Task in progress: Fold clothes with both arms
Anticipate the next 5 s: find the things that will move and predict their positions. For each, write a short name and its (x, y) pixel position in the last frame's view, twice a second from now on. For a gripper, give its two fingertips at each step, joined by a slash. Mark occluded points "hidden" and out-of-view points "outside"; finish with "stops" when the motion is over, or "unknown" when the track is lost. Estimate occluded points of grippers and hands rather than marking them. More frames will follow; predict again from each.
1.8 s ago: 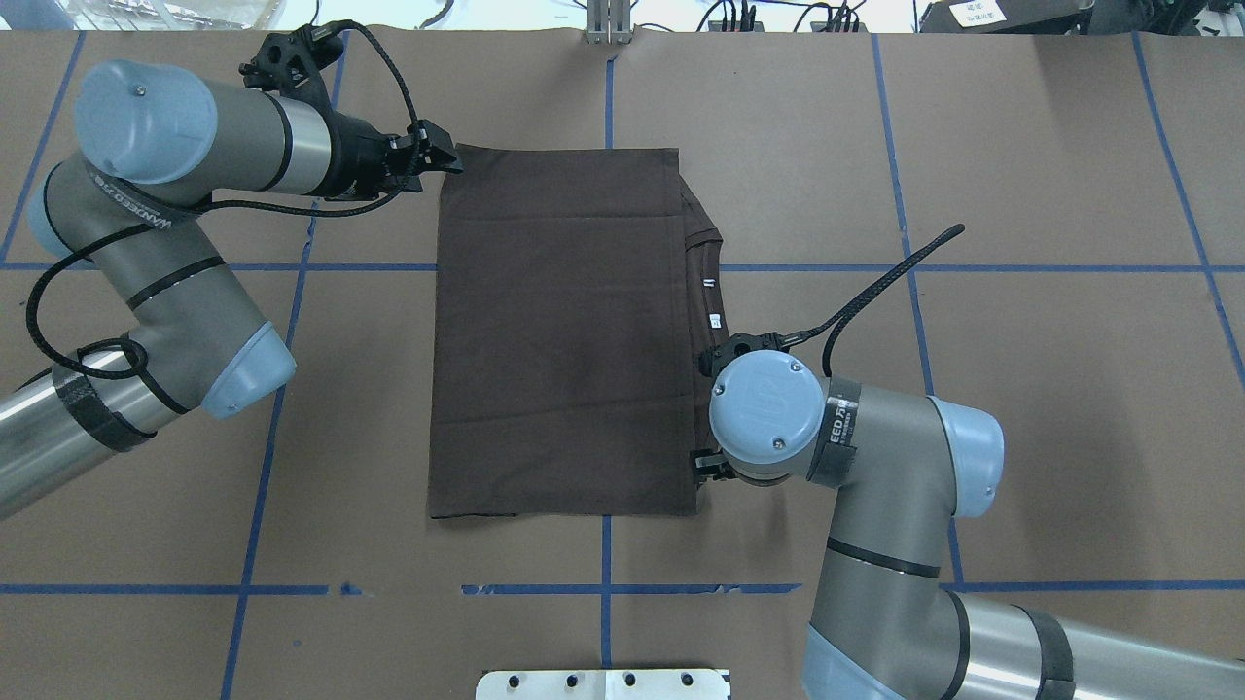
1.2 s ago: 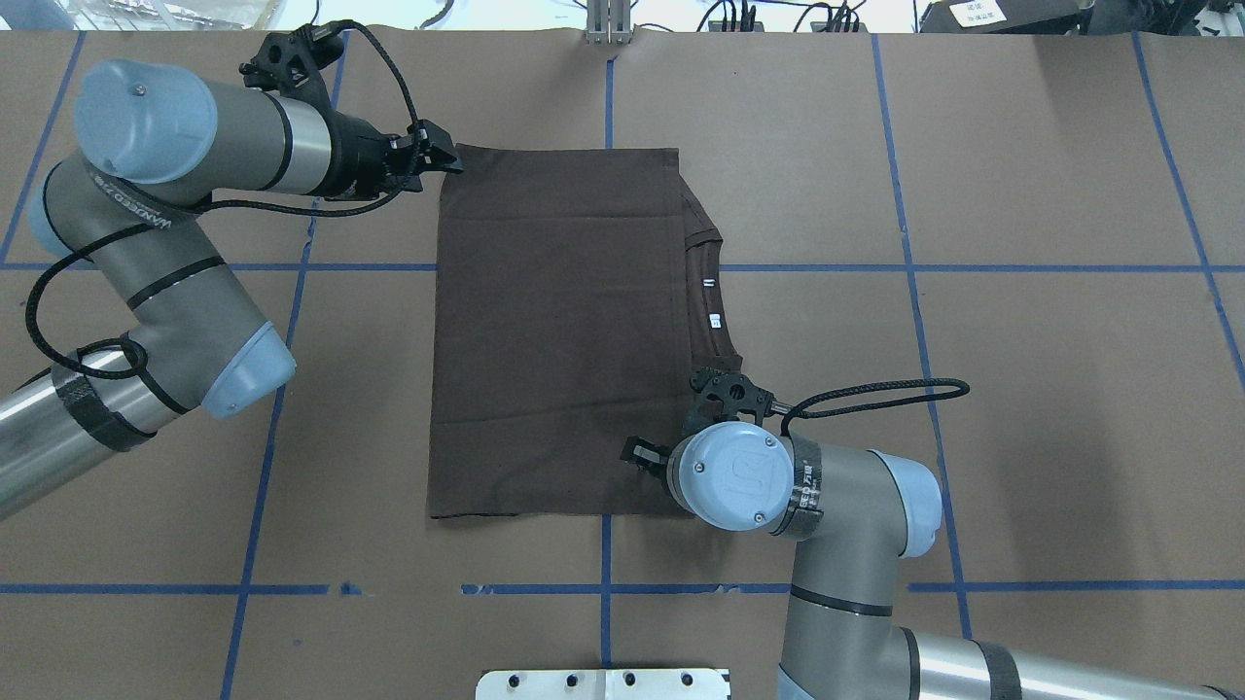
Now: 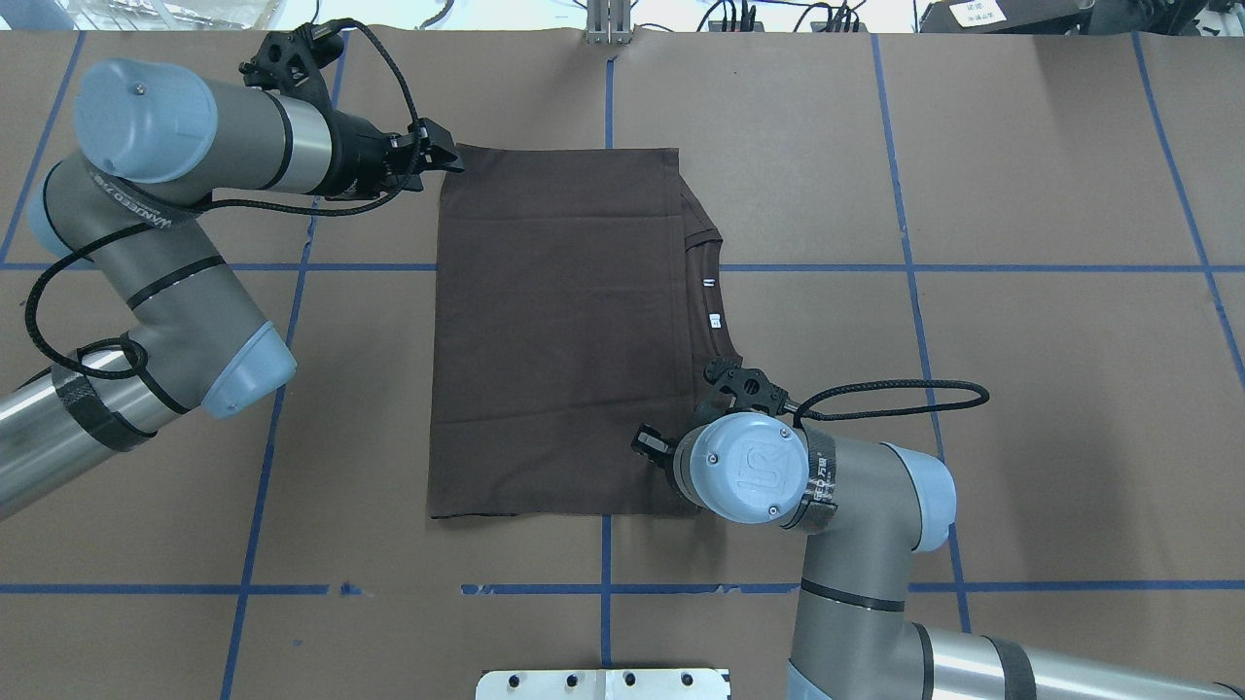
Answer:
dark brown T-shirt: (574, 332) (576, 332) (578, 335) (580, 338) (580, 339) (581, 340) (582, 340) (582, 340) (584, 347) (592, 367) (605, 395)
robot's left gripper: (422, 181)/(460, 163) (422, 180)/(460, 163) (423, 180)/(461, 162) (429, 314)/(465, 290) (437, 484)/(475, 459) (441, 521)/(479, 498) (442, 524)/(474, 505) (456, 517)/(460, 514) (477, 513)/(478, 513) (486, 523)/(487, 522) (489, 510)/(490, 509)
robot's right gripper: (657, 454)/(709, 481) (681, 461)/(693, 467) (688, 458)/(692, 460) (690, 457)/(694, 459) (690, 460)/(694, 462) (689, 461)/(693, 463) (688, 461)/(692, 463) (688, 461)/(691, 463) (688, 461)/(692, 463) (710, 499)/(713, 502) (728, 480)/(732, 482)

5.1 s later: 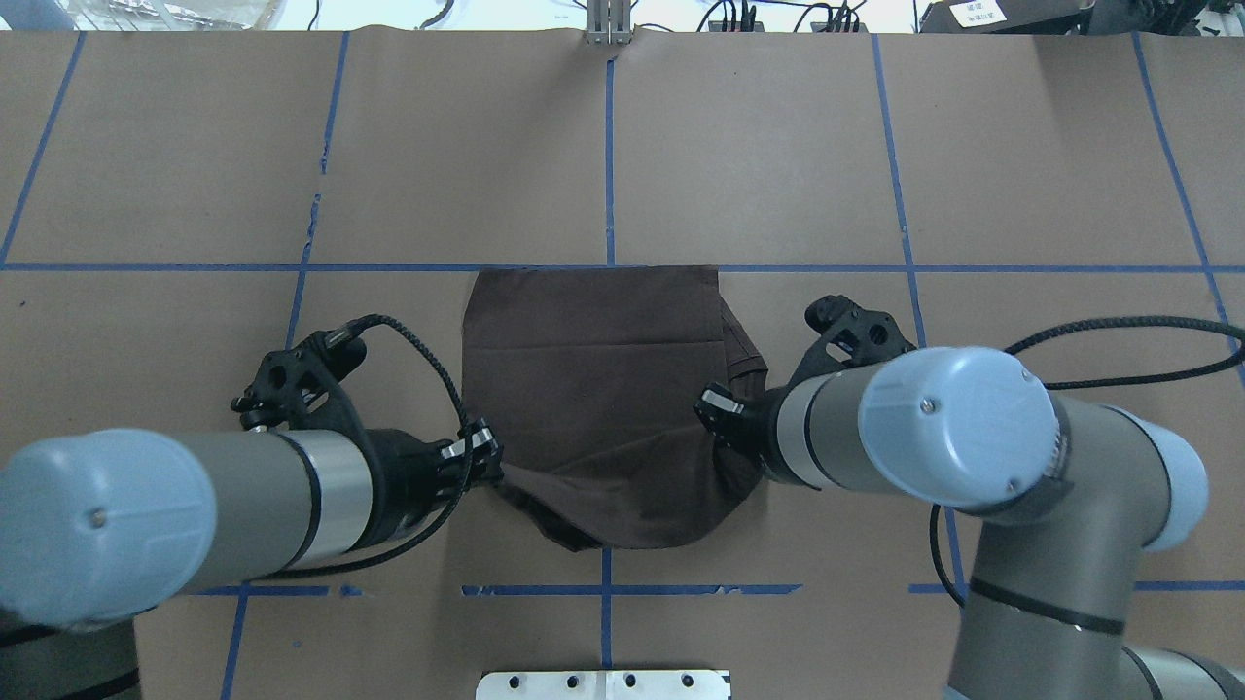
dark brown T-shirt: (609, 402) (611, 360) (590, 329) (581, 311) stops
robot's left gripper: (494, 465)/(495, 464) (476, 320)/(477, 320) (471, 229)/(472, 229) (443, 151)/(469, 144) (416, 150)/(460, 136) (330, 149)/(373, 137) (58, 114)/(106, 120) outside outside outside outside
robot's right gripper: (722, 437)/(726, 439) (694, 323)/(698, 326) (677, 275)/(681, 278) (679, 182)/(722, 210) (706, 156)/(766, 194) (799, 145)/(860, 184) (1044, 106)/(1115, 127) outside outside outside outside

